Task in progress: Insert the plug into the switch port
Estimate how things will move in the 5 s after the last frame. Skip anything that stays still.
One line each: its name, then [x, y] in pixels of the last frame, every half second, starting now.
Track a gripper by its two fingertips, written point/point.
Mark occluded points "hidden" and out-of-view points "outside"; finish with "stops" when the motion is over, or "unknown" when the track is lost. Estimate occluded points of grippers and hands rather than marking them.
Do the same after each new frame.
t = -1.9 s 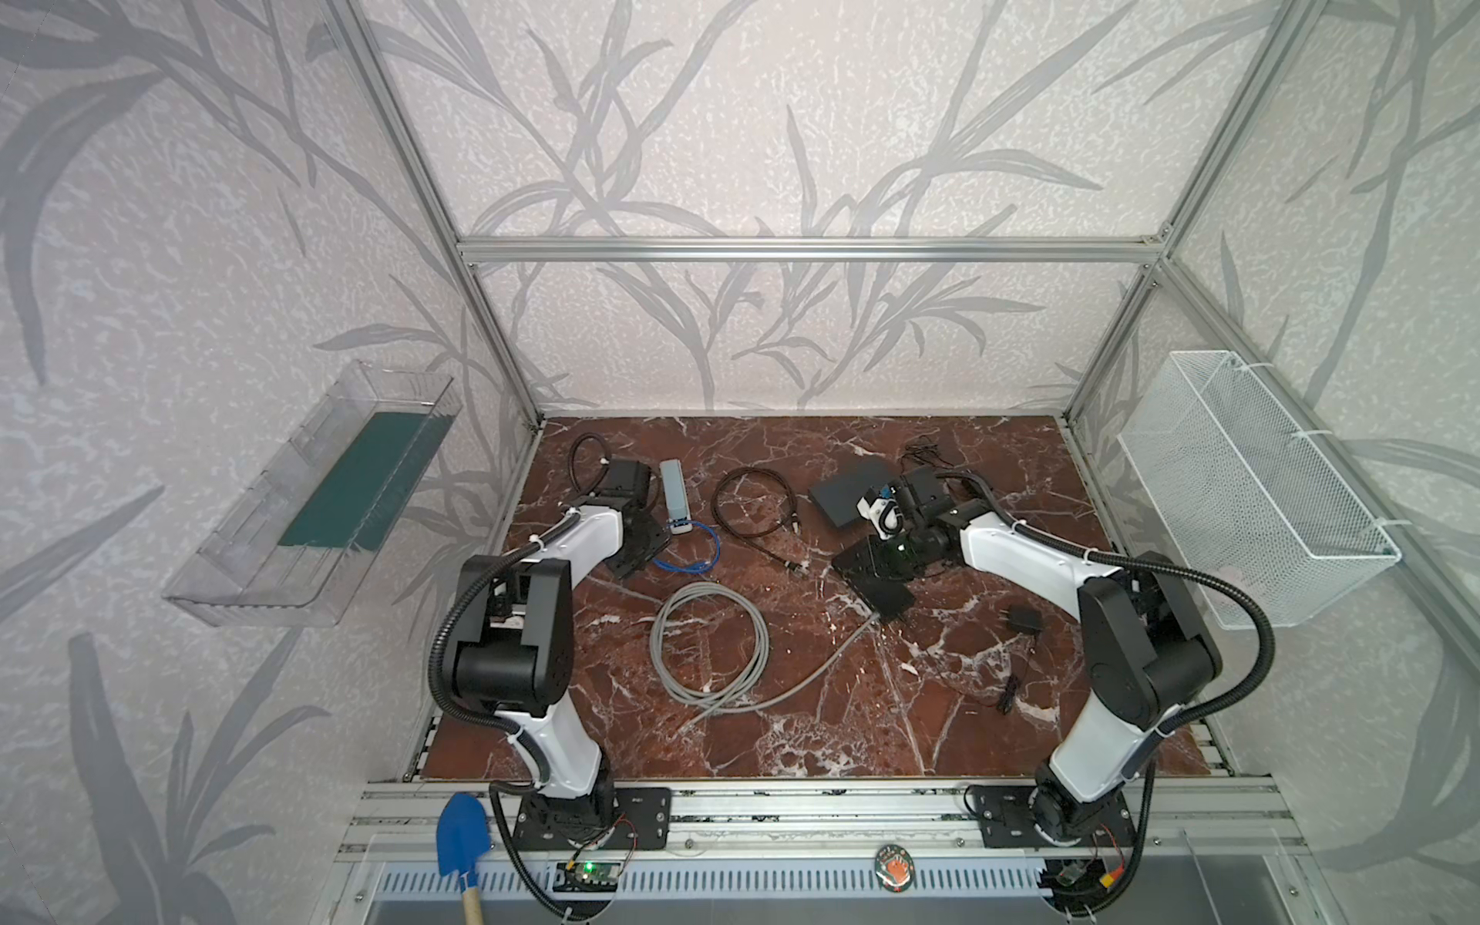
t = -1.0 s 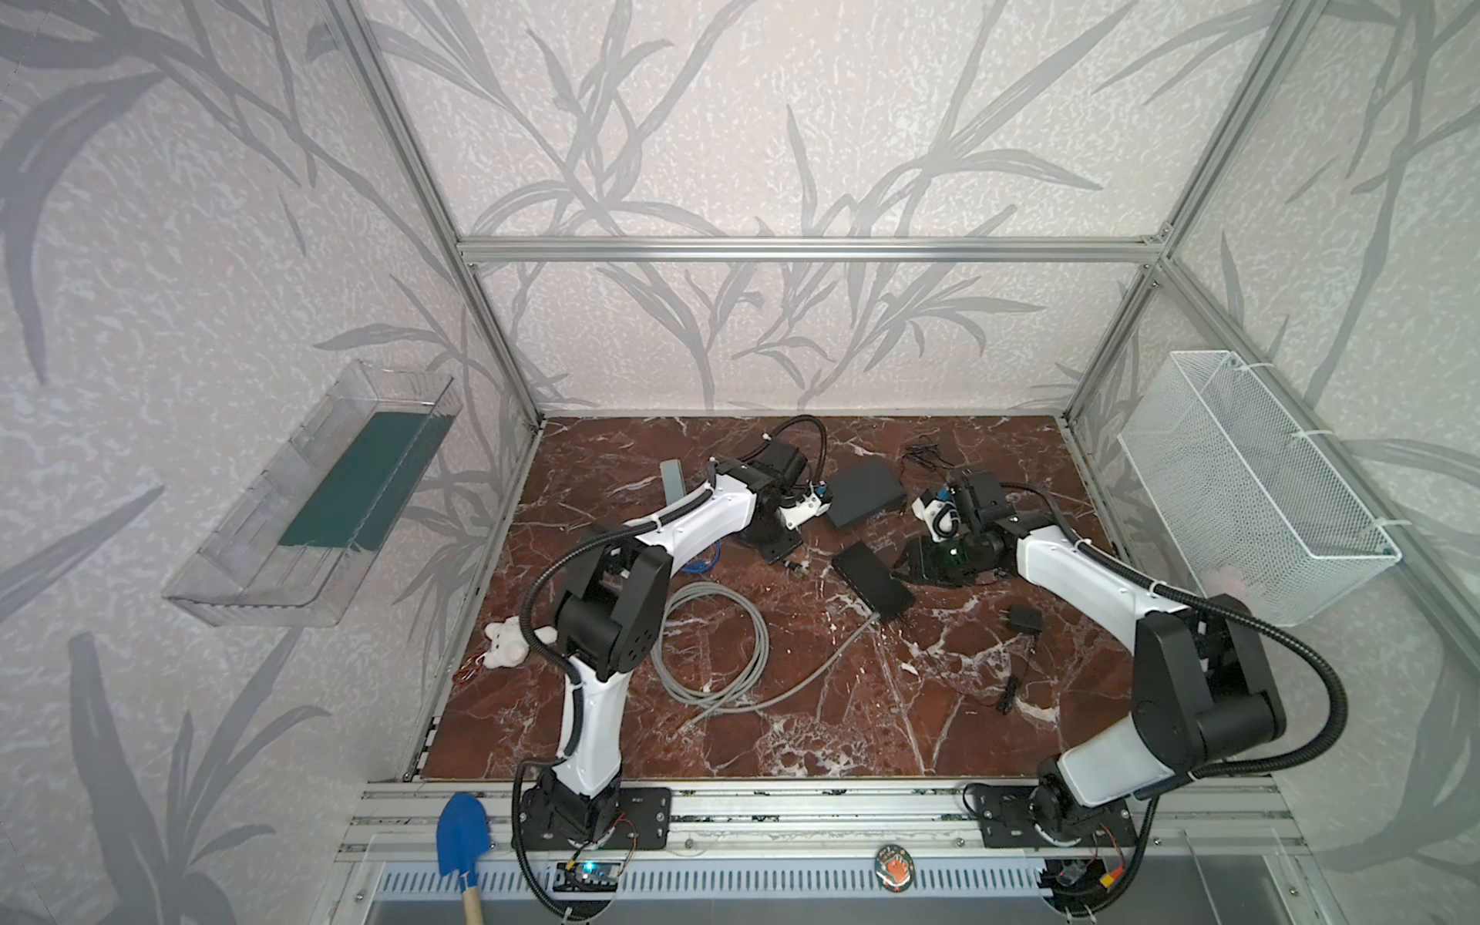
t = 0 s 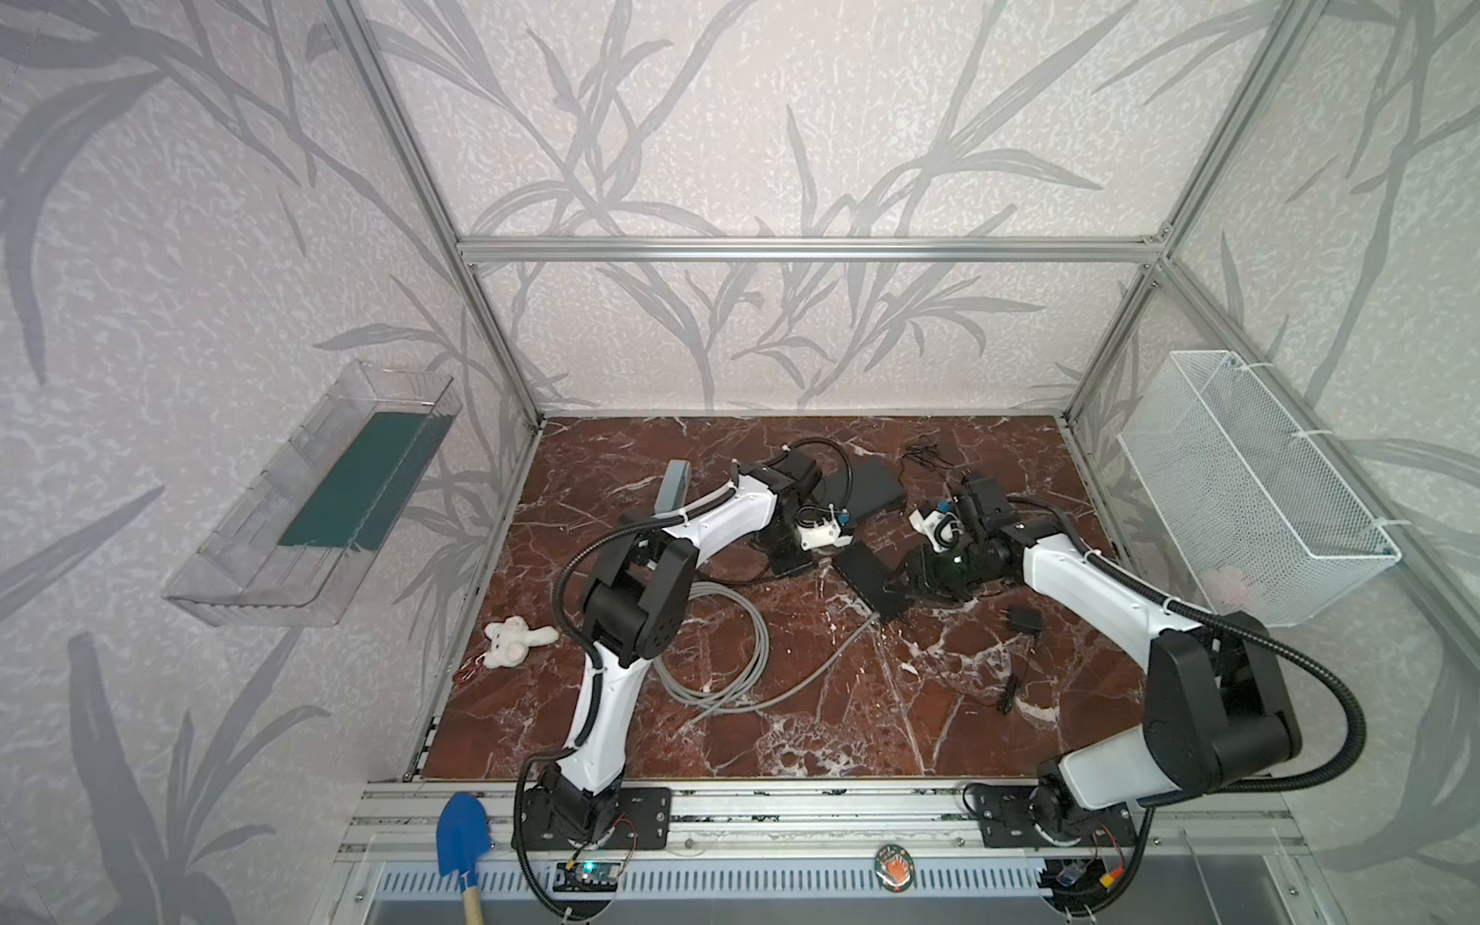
coiled black cable: [749, 543] [758, 552] [766, 560] [769, 562] [770, 562] [771, 563] [772, 563] [772, 565] [761, 580] stops
left gripper: [802, 569]/[812, 562] [815, 575]/[823, 568] [827, 580]/[834, 573] [834, 580]/[839, 573] [835, 580]/[839, 573] [837, 580]/[842, 573] [841, 580]/[846, 573] [844, 585]/[849, 578] [837, 610]/[841, 603] stops

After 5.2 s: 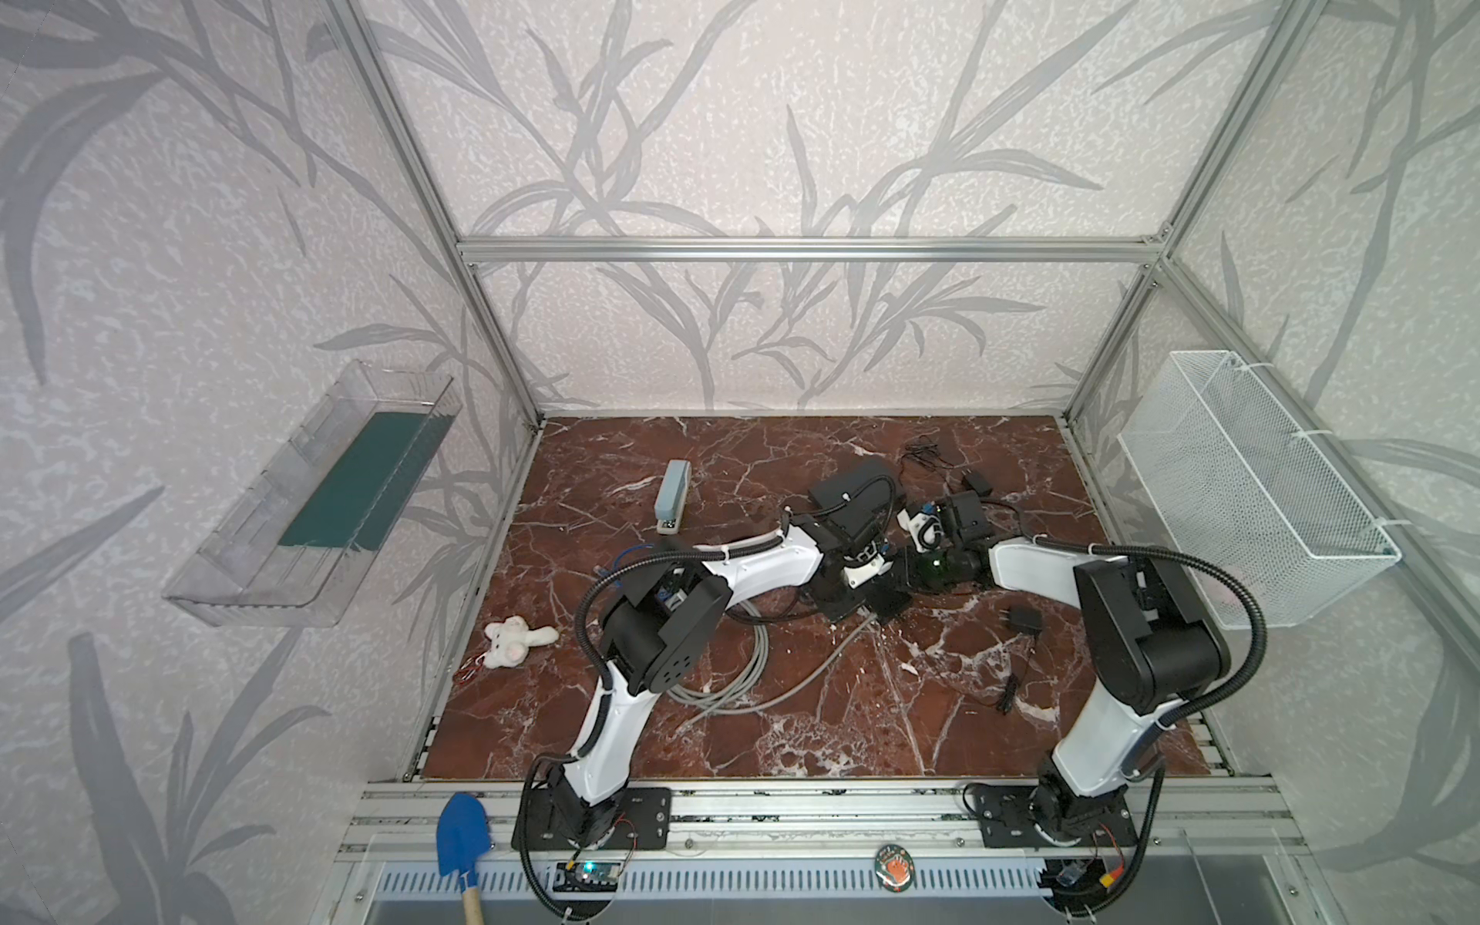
black network switch: [874, 585] [872, 587] [872, 587] [884, 587] [882, 586] [887, 593] [922, 601] [968, 601] [1010, 601] stops
coiled black cable: [768, 583] [766, 585] [765, 585] [775, 581] [774, 582] [776, 587] [807, 585] [854, 578] [897, 571] stops
coiled grey cable: [721, 650] [717, 650] [717, 650] [721, 648] [721, 647] [721, 647] [746, 641] [787, 631] [825, 622] stops
black power adapter: [1022, 620] [1022, 620] [1022, 620] [1022, 620] [1022, 620] [1022, 620] [1031, 621] [1047, 624] [1062, 627] stops
left gripper: [844, 615]/[851, 608] [842, 617]/[849, 610] [840, 615]/[847, 608] [849, 613]/[856, 606] [805, 576]/[817, 571] [771, 558]/[785, 555] [756, 547]/[771, 545] [753, 538]/[768, 537] [751, 529]/[767, 529] [773, 517]/[791, 517] [800, 486]/[816, 486]
right gripper: [888, 569]/[902, 587] [890, 571]/[902, 589] [888, 571]/[900, 590] [906, 569]/[918, 586] [885, 575]/[903, 580] [872, 586]/[895, 580] [903, 592]/[926, 584] [947, 585]/[971, 579] [981, 571]/[1005, 568] [904, 488]/[912, 503] [876, 469]/[890, 488]

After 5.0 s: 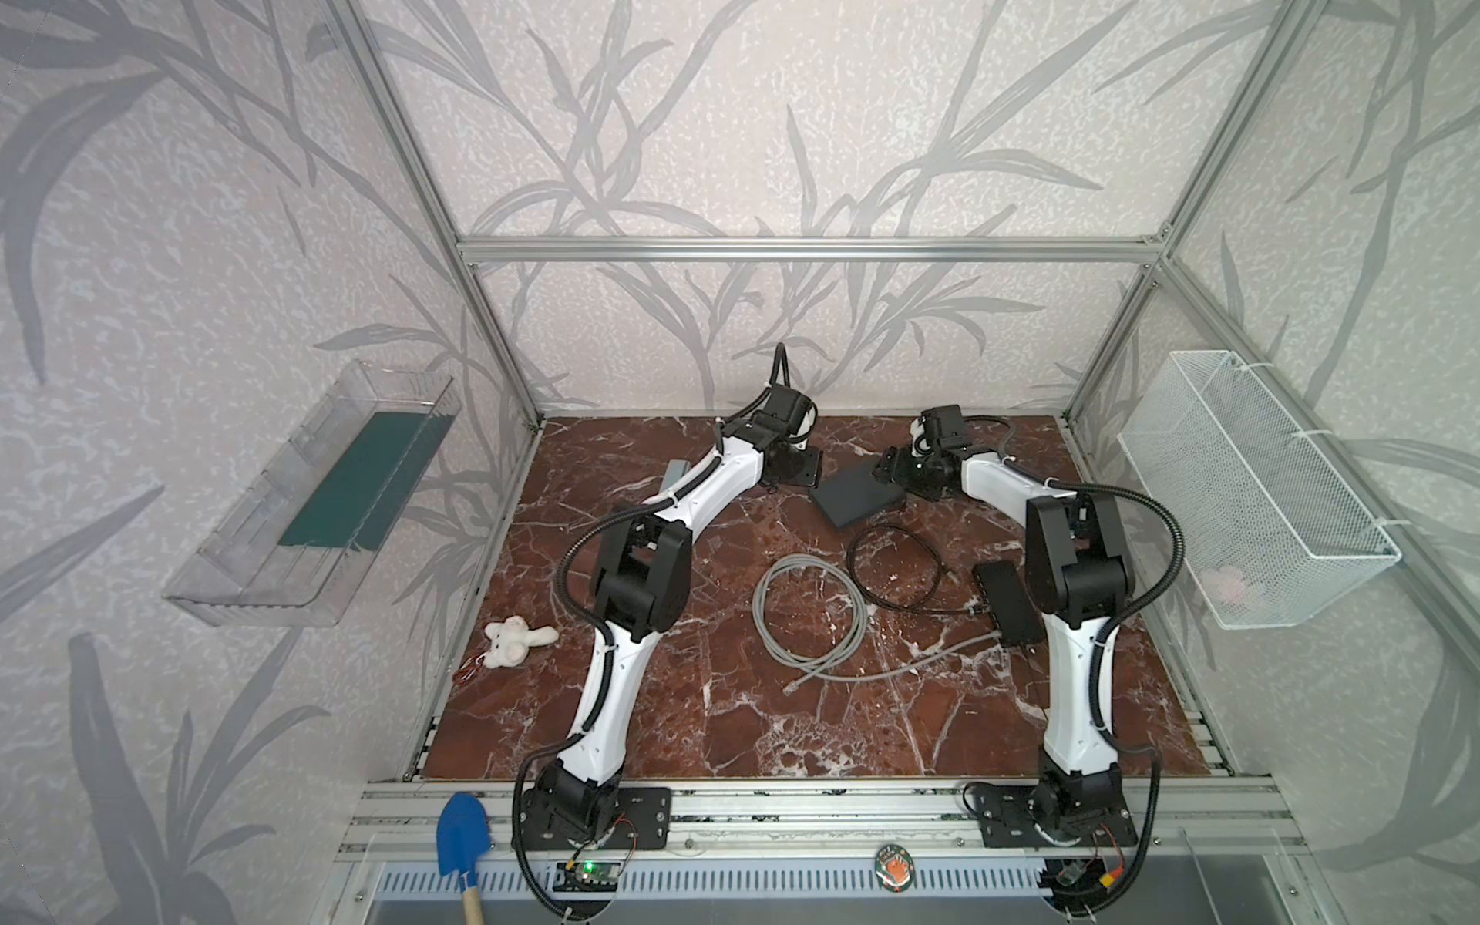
dark grey flat switch box: [856, 490] [824, 500] [771, 513] stops
left gripper: [800, 486]/[816, 486] [776, 482]/[794, 482] [749, 496]/[767, 496] [739, 494]/[758, 494] [743, 510]/[761, 506] [739, 521]/[756, 516] [736, 499]/[754, 496] [745, 491]/[762, 489] [780, 497]/[794, 492] [834, 505]/[844, 497] [845, 514]/[854, 505]
right gripper: [876, 469]/[890, 488] [835, 471]/[849, 485] [793, 486]/[807, 500] [791, 499]/[805, 515] [781, 501]/[797, 516] [808, 490]/[822, 504] [868, 493]/[882, 502] [895, 496]/[908, 503] [892, 499]/[903, 506] [882, 504]/[890, 510] [870, 495]/[877, 503]

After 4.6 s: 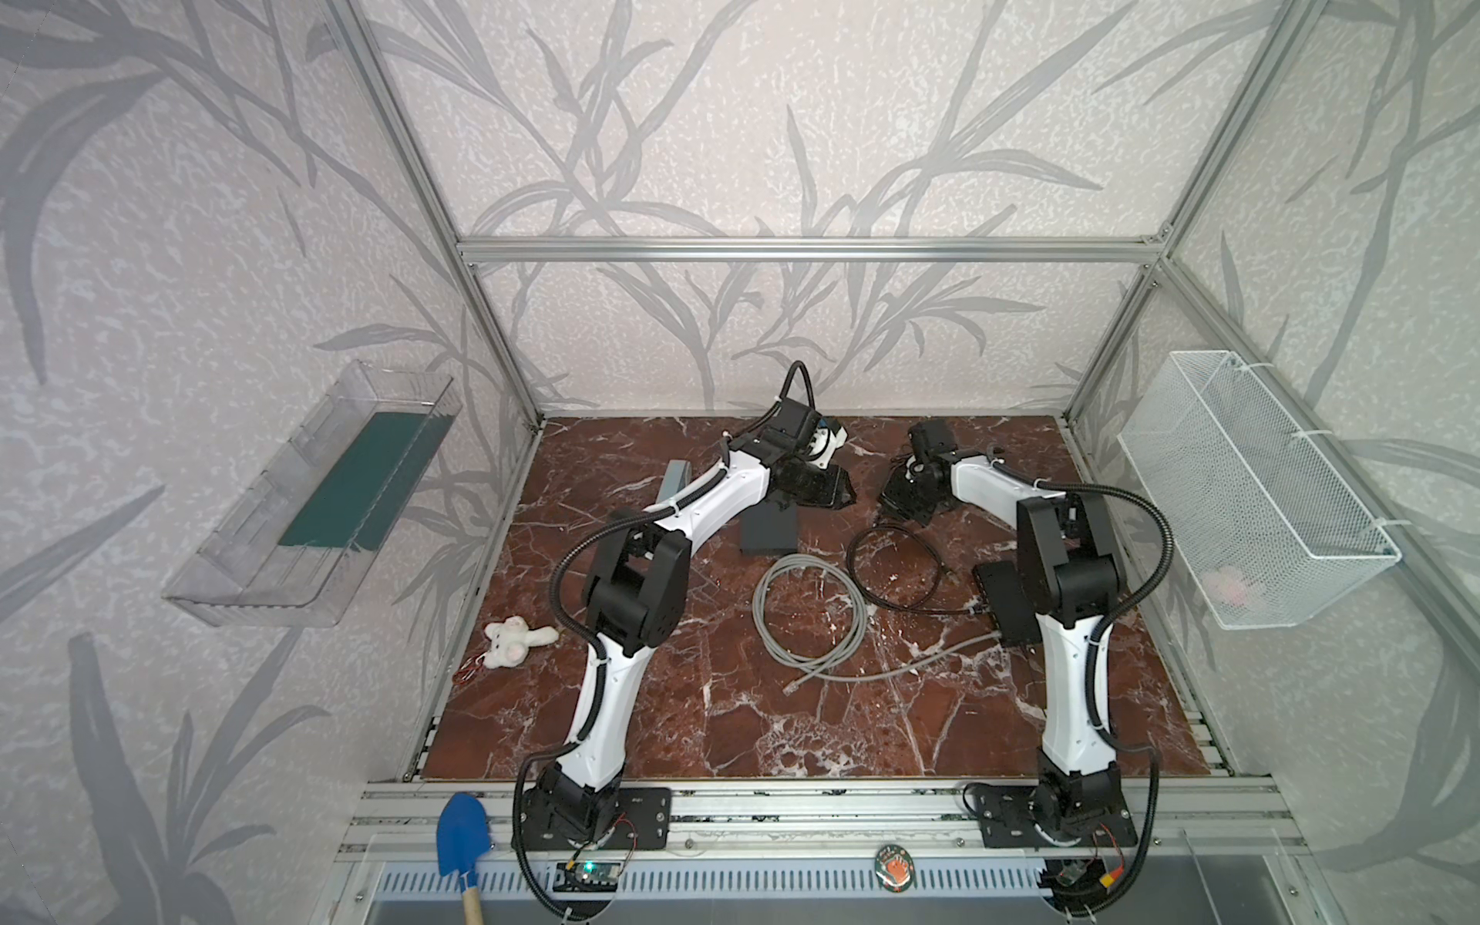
left gripper: [842, 506]/[851, 497] [845, 516]/[855, 506] [843, 517]/[852, 509] [839, 516]/[848, 509] [835, 517]/[844, 510] [826, 519]/[833, 512] [818, 512]/[825, 506] [814, 509]/[821, 502] [814, 512]/[821, 505] [814, 515]/[821, 508] [805, 520]/[814, 511]
right gripper: [881, 504]/[888, 511] [868, 493]/[875, 502] [860, 492]/[867, 501] [854, 493]/[861, 503] [855, 489]/[861, 498] [865, 476]/[870, 483] [845, 512]/[852, 519] [836, 508]/[843, 515] stops

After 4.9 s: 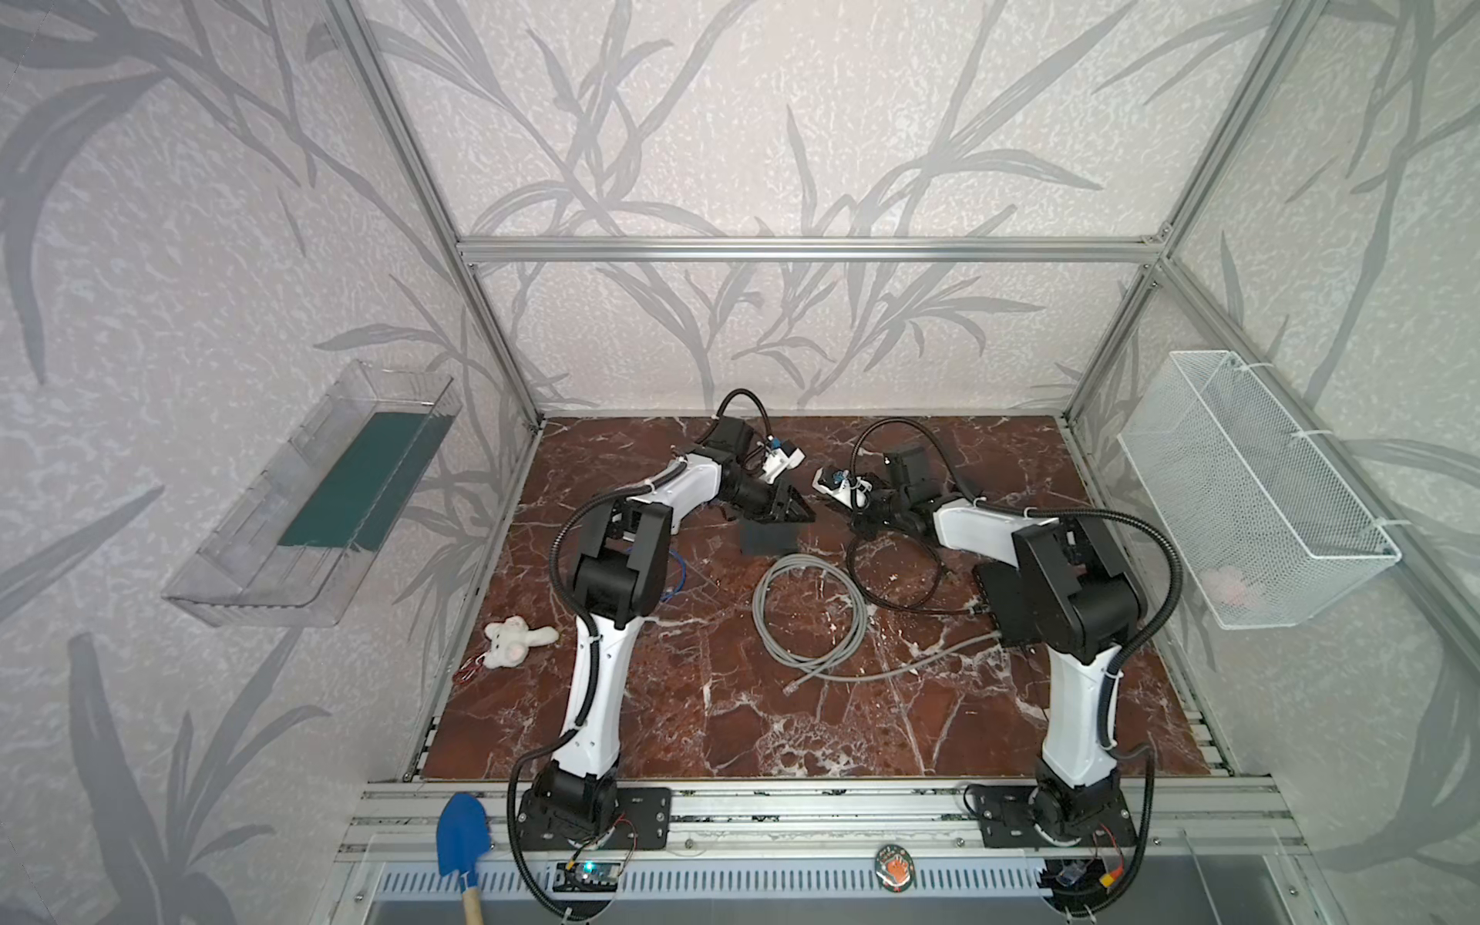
left gripper: [805, 523]/[814, 513] [808, 512]/[816, 503] [812, 502]/[819, 493] [812, 502]/[819, 495] [809, 499]/[816, 493] [809, 499]/[816, 493] [809, 499]/[816, 493] [804, 499]/[812, 492] [768, 496]/[783, 488] stops

